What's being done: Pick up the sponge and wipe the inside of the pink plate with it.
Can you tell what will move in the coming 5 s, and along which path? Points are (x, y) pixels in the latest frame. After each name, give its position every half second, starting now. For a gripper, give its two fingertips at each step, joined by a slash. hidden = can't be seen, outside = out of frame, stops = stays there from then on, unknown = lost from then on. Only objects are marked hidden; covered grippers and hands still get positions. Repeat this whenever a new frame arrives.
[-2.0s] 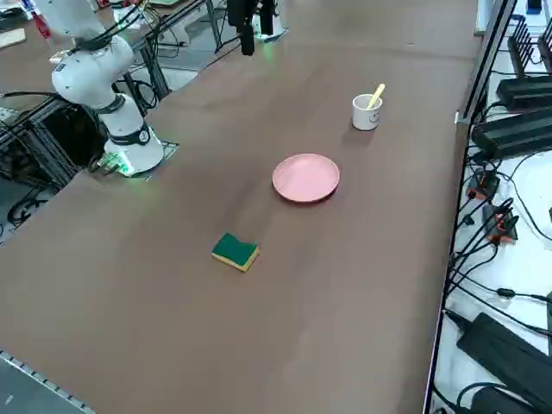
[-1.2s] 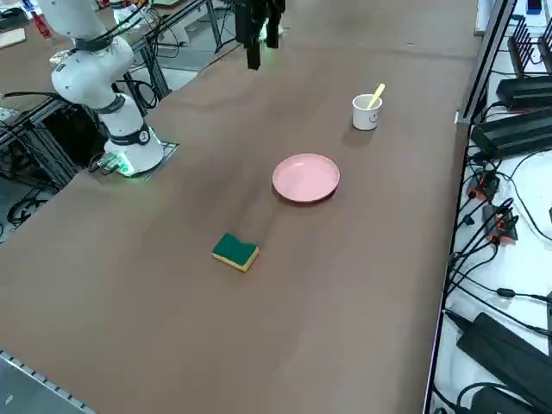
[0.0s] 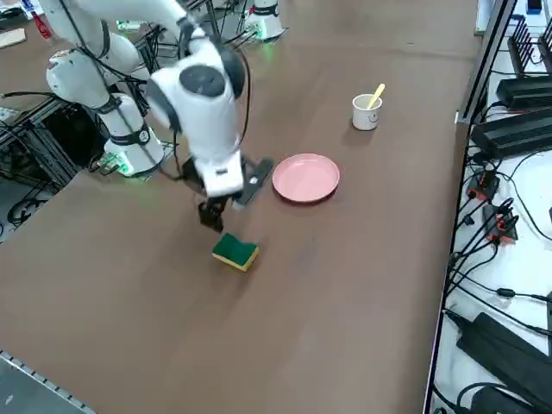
green and yellow sponge: (235, 252) (235, 252) (235, 252) (235, 252) (236, 251) (237, 249) (261, 219) (285, 188) (300, 172) stops
gripper: (218, 230)/(237, 204) (214, 260)/(233, 233) (218, 264)/(237, 237) (222, 263)/(240, 236) (225, 262)/(239, 242) (233, 255)/(238, 248) (253, 226)/(255, 223) (283, 190)/(285, 188) (297, 177)/(299, 175) (301, 171)/(303, 169) (298, 172)/(300, 170)

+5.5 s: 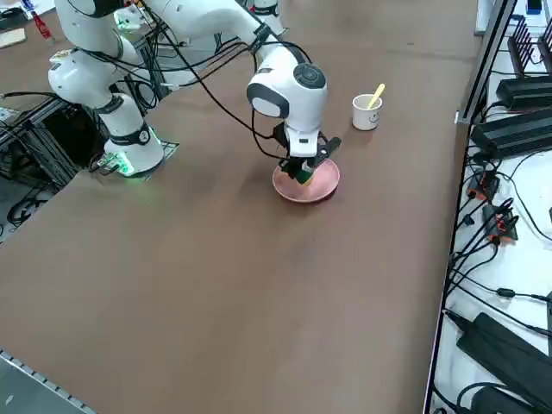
green and yellow sponge: (298, 173) (295, 178) (291, 183) (293, 185) (299, 185) (308, 181) (316, 178) (316, 174) (313, 171) (310, 167) (301, 170)
gripper: (294, 175)/(296, 174) (289, 181)/(291, 180) (287, 187)/(289, 185) (288, 189)/(290, 188) (297, 188)/(299, 186) (306, 186)/(308, 185) (314, 179)/(316, 178) (316, 173)/(318, 172) (315, 170)/(317, 168) (306, 169)/(308, 168) (295, 171)/(297, 170)

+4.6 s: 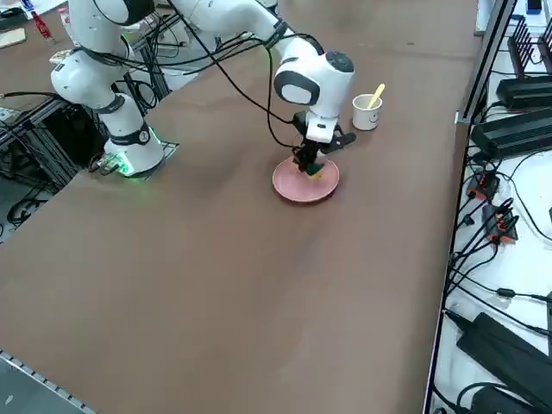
green and yellow sponge: (309, 166) (298, 171) (292, 176) (291, 180) (301, 180) (311, 179) (309, 176) (304, 172) (298, 167) (291, 175) (291, 179)
gripper: (304, 169)/(306, 168) (293, 172)/(295, 172) (285, 177)/(288, 177) (283, 184)/(285, 183) (290, 189)/(292, 188) (304, 186)/(306, 185) (317, 169)/(319, 168) (306, 166)/(308, 165) (293, 170)/(295, 169) (285, 176)/(287, 176) (281, 189)/(283, 188)

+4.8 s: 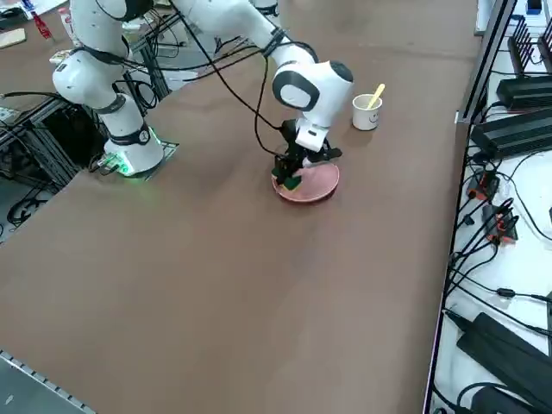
green and yellow sponge: (287, 179) (295, 179) (303, 178) (297, 183) (277, 193) (257, 204) (251, 224) (245, 245) (243, 255) stops
gripper: (281, 182)/(284, 182) (284, 192)/(286, 191) (297, 189)/(300, 188) (296, 163)/(298, 162) (272, 175)/(275, 173) (253, 203)/(256, 201) (241, 240)/(243, 237) (235, 261)/(240, 255) (236, 265)/(253, 240) (257, 226)/(276, 200) (285, 140)/(302, 113)

